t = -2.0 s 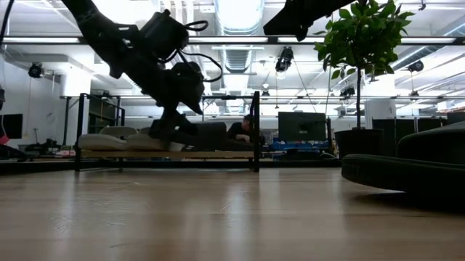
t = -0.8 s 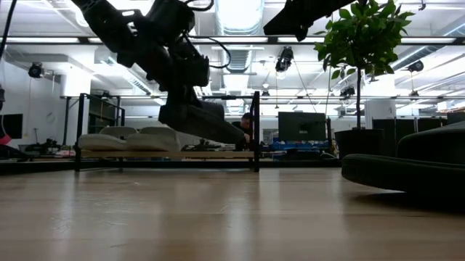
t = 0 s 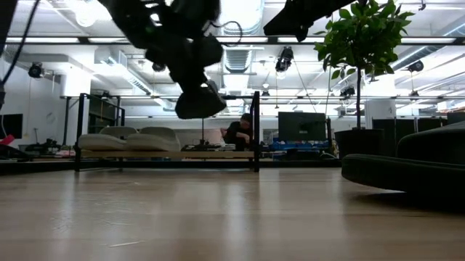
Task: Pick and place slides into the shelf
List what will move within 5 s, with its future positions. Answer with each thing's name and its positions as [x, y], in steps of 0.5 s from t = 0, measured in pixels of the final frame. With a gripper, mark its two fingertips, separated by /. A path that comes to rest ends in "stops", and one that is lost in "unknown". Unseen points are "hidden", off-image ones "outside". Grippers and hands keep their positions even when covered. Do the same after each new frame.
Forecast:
black slide sandal: [201, 102] [204, 112] [203, 123] [200, 132] [197, 135] [195, 137] [193, 138] stops
robot's left gripper: [193, 84]/[193, 84] [199, 93]/[199, 93] [201, 110]/[201, 110] [196, 114]/[196, 114] [192, 121]/[192, 121] [191, 123]/[191, 123] [196, 125]/[200, 137] [197, 111]/[204, 126] [197, 83]/[204, 93] [182, 31]/[184, 27] [162, 7]/[162, 6]
robot's right gripper: [263, 30]/[264, 33] [264, 31]/[264, 33] [264, 31]/[264, 33] [264, 31]/[264, 33] [264, 31]/[264, 33] [264, 31]/[264, 33] [265, 33]/[265, 35] [265, 33]/[265, 35] [265, 34]/[265, 37] [264, 35]/[264, 37] [245, 20]/[245, 21]

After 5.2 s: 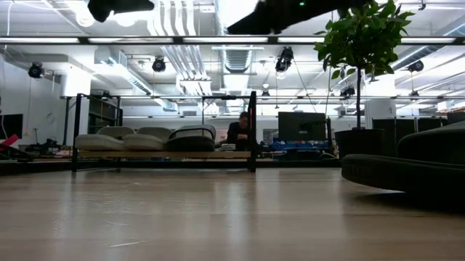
black slide sandal: [192, 138] [192, 138] [192, 138] [192, 138] [193, 138] [193, 138] [194, 138] [193, 138] [189, 137] [184, 136] [179, 134]
white slide sandal: [104, 139] [104, 139] [104, 139] [104, 139] [104, 139] [104, 139] [104, 139] [104, 139] [103, 139] [98, 139] [94, 138]
white slide sandal: [149, 140] [149, 140] [149, 140] [149, 140] [149, 140] [149, 140] [149, 140] [149, 140] [148, 140] [142, 140] [136, 139]
robot's left gripper: [152, 7]/[152, 6] [140, 21]/[140, 20] [130, 28]/[130, 27] [123, 20]/[123, 19] stops
robot's right gripper: [229, 29]/[229, 29] [200, 86]/[201, 80] [190, 114]/[191, 105] [189, 121]/[189, 112] [191, 126]/[191, 119] [195, 130]/[195, 123] [199, 133]/[199, 126] [200, 129]/[200, 125] [190, 123]/[190, 123] [184, 117]/[184, 117] [183, 117]/[184, 117]

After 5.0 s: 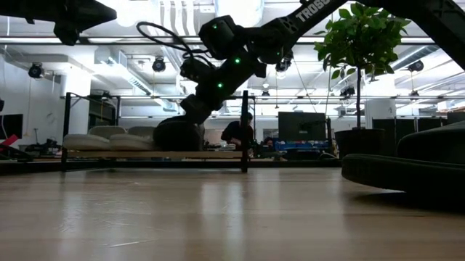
robot's right gripper: [183, 117]/[184, 117] [186, 124]/[186, 124] [182, 125]/[183, 125] [182, 130]/[182, 130] [181, 129]/[181, 128] [177, 130]/[184, 124] [176, 106]/[184, 101] [225, 65]/[230, 66] [281, 31]/[284, 37] [343, 34]/[346, 41] [442, 58]/[446, 66]

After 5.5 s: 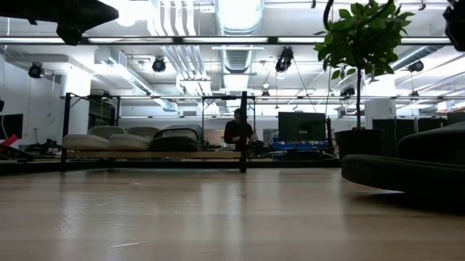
black slide sandal: [420, 163] [419, 164] [418, 164] [417, 165] [413, 164] [380, 131] [314, 43] [293, 28] [283, 17] [278, 12] [274, 14]
robot's left gripper: [123, 19]/[123, 18] [127, 19]/[127, 18] [128, 19]/[129, 18] [128, 19]/[128, 18] [129, 20]/[129, 18] [132, 18]/[133, 17] [144, 15]/[144, 14] outside outside outside outside/[195, 20]
robot's right gripper: outside outside outside [454, 120]/outside [445, 135]/[446, 136] [367, 96]/[367, 96] [311, 4]/[311, 4] outside outside outside outside

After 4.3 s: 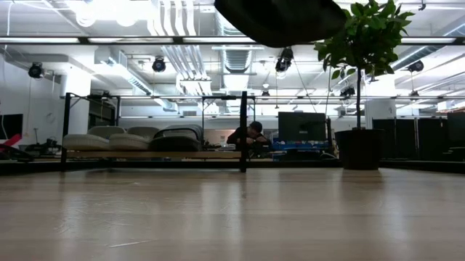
black slide sandal: [280, 13] [275, 12] [273, 18] [270, 17] [265, 16] [257, 20] [252, 17] [248, 14] [244, 12] [238, 12] [223, 19]
robot's left gripper: outside outside/[192, 16] [206, 11]/[199, 36] outside/[211, 22] outside/[216, 26] outside/[221, 26] [225, 0]/[221, 27] [225, 8]/[225, 18] [223, 14]/[223, 16] [220, 16]/[220, 18] [208, 18]/[209, 20]

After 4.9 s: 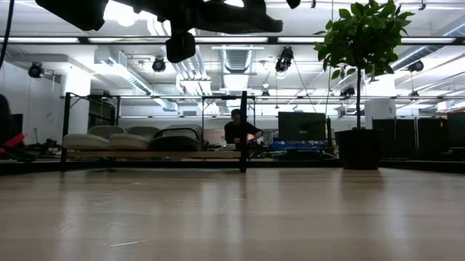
black slide sandal: [225, 16] [215, 32] [206, 36] [214, 30] [205, 45] [203, 52] [210, 51] [214, 49] [218, 45] [225, 42] [230, 44]
robot's left gripper: [211, 19]/[211, 21] [202, 32]/[202, 34] [198, 40]/[199, 41] [197, 17]/[199, 16] [184, 44]/[185, 43] [186, 37]/[187, 36] [193, 42]/[194, 44] [204, 48]/[204, 50] [208, 39]/[209, 41] [212, 37]/[213, 38] [217, 37]/[218, 39]
robot's right gripper: outside outside outside outside/[275, 3] outside [264, 5]/[265, 4] outside [240, 2]/outside [230, 16]/[231, 9] [227, 22]/[229, 13] [230, 29]/[231, 19]

